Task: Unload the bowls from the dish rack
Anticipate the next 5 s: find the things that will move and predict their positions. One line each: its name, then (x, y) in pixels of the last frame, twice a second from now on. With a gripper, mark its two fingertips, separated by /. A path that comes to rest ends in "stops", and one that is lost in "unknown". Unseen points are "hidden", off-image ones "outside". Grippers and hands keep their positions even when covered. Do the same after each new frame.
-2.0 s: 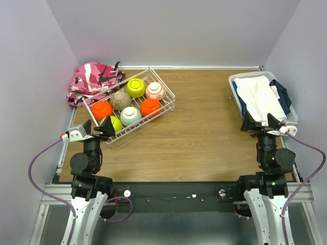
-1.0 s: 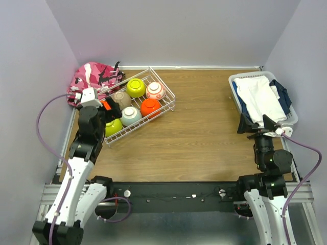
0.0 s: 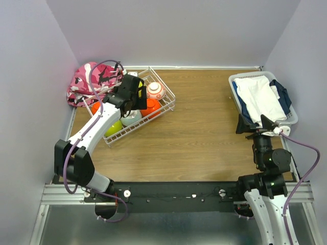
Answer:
robot's left gripper: (125, 105)/(142, 105) (134, 96)/(150, 95) (131, 91)/(147, 89) (139, 99)/(154, 98) (137, 104)/(150, 101) (142, 106)/(153, 102) (143, 106)/(154, 101) (144, 106)/(154, 101) (144, 105)/(151, 100) stops

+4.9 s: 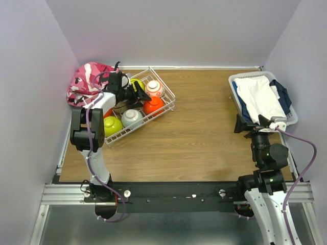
orange bowl: (153, 106) (151, 105) (150, 102) (150, 100) (163, 119) (178, 146) (187, 158) (194, 166) (196, 166) (185, 152) (178, 141)
robot's left gripper: (144, 105)/(151, 99) (141, 104)/(149, 100) (139, 99)/(150, 98) (140, 95)/(152, 98) (148, 99)/(159, 106) (159, 108)/(169, 116) (150, 124)/(166, 127) (149, 135)/(164, 137) (149, 137)/(165, 139) (149, 137)/(165, 139) (146, 135)/(162, 137)
robot's right gripper: (239, 113)/(259, 114) (238, 114)/(258, 114) (232, 114)/(251, 112) (230, 104)/(248, 105) (214, 102)/(230, 106) (206, 114)/(219, 119) (183, 138)/(196, 136) (184, 157)/(196, 153) (191, 162)/(199, 161) (184, 154)/(190, 153) (172, 138)/(182, 134)

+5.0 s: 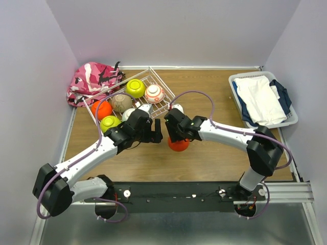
orange bowl: (178, 141) (180, 140) (180, 140) (180, 140) (180, 139) (176, 139) (173, 133) (177, 130) (183, 129) (192, 122) (209, 123)
robot's left gripper: (146, 135)/(162, 137) (162, 127)/(178, 129) (174, 129)/(188, 135) (173, 134)/(186, 141) (176, 134)/(185, 139) (174, 133)/(183, 137) (164, 129)/(174, 130) (168, 128)/(177, 128) (173, 128)/(181, 126) (172, 127)/(182, 125) (145, 113)/(162, 116)
robot's right gripper: (172, 138)/(182, 134) (193, 128)/(209, 128) (203, 133)/(219, 136) (206, 133)/(222, 137) (205, 133)/(220, 137) (198, 134)/(212, 138) (193, 129)/(203, 136) (185, 127)/(189, 132) (183, 126)/(185, 129) (186, 124)/(186, 124) (200, 120)/(200, 120)

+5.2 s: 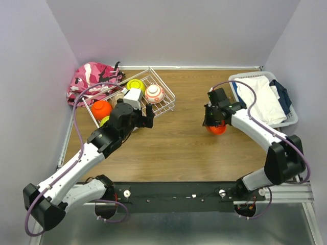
pale blue-green bowl: (132, 118) hidden hidden (133, 118) (133, 118) (133, 118) (135, 118) (141, 114) (144, 111) stops
robot's left gripper: (136, 110)/(154, 114) (127, 112)/(146, 116) (127, 114)/(145, 118) (127, 112)/(145, 114) (125, 112)/(142, 113) (125, 114)/(140, 114) (129, 113)/(138, 112) (137, 108)/(145, 108) (136, 105)/(151, 104) (125, 110)/(140, 104) (130, 115)/(140, 105)
robot's right gripper: (205, 125)/(205, 125) (203, 132)/(208, 131) (194, 123)/(210, 120) (192, 115)/(209, 114) (191, 119)/(207, 118) (190, 122)/(206, 121) (188, 122)/(204, 121) (187, 122)/(202, 122) (187, 122)/(203, 122) (188, 122)/(203, 122) (188, 125)/(203, 125)

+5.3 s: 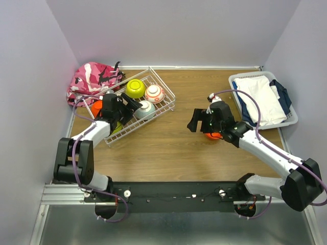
pale blue-green bowl: (145, 110) (145, 110) (145, 111) (146, 110) (148, 110) (145, 111) (141, 109) (142, 104) (150, 106) (160, 115) (169, 124)
robot's left gripper: (133, 115)/(141, 104) (136, 117)/(145, 106) (133, 113)/(143, 103) (136, 114)/(146, 105) (139, 114)/(148, 104) (136, 113)/(144, 105) (132, 110)/(142, 104) (132, 102)/(145, 101) (141, 99)/(154, 106) (156, 113)/(165, 125) (166, 123)/(172, 135)
robot's right gripper: (188, 126)/(203, 126) (187, 127)/(202, 127) (187, 127)/(202, 127) (187, 127)/(202, 127) (186, 128)/(201, 128) (186, 128)/(201, 128) (186, 128)/(201, 128) (186, 125)/(201, 125) (189, 117)/(205, 118) (189, 115)/(206, 115) (187, 113)/(204, 112)

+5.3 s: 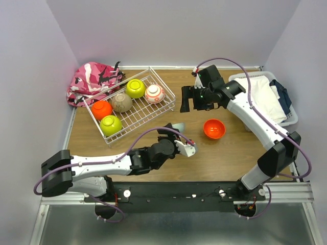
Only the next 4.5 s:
pale blue-green bowl: (175, 130) (176, 131) (177, 132) (178, 133) (182, 130) (191, 120) (196, 111) (201, 108) (200, 112) (200, 112)
robot's left gripper: (171, 125)/(176, 137) (174, 127)/(177, 138) (176, 128)/(178, 139) (178, 128)/(180, 141) (173, 126)/(180, 141) (167, 115)/(180, 130) (147, 104)/(164, 111) (138, 106)/(156, 110) (136, 106)/(154, 110) (134, 107)/(152, 112)
robot's right gripper: (181, 112)/(197, 109) (182, 125)/(197, 122) (181, 130)/(192, 129) (185, 130)/(185, 130) (190, 126)/(190, 126) (200, 117)/(200, 117) (210, 108)/(210, 108) (211, 107)/(211, 107) (206, 107)/(213, 110) (207, 98)/(222, 101)

